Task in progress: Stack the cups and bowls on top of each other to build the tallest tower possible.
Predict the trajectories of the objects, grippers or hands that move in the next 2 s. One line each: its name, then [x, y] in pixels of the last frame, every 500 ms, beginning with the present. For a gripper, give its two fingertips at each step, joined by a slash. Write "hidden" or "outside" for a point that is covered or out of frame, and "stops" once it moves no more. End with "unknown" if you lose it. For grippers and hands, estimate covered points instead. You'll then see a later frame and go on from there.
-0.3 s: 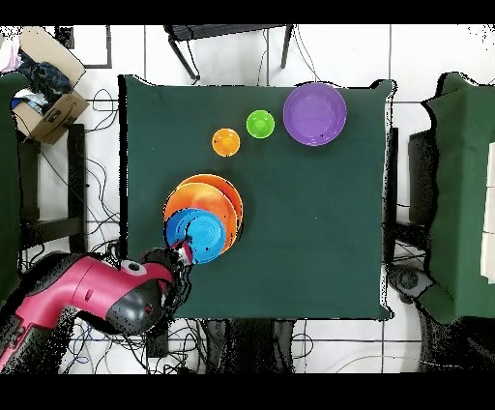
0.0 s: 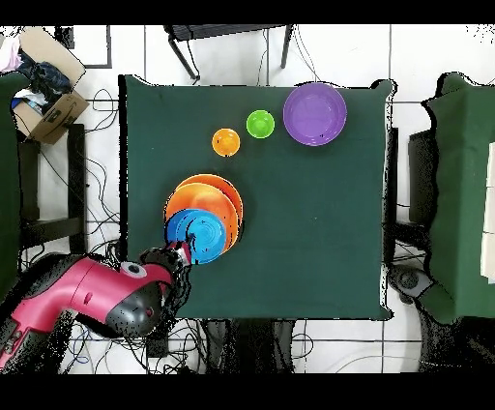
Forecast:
gripper: [175, 240]/[188, 236] [168, 236]/[184, 232] [167, 234]/[177, 232] [171, 233]/[171, 233] [171, 233]/[171, 233]

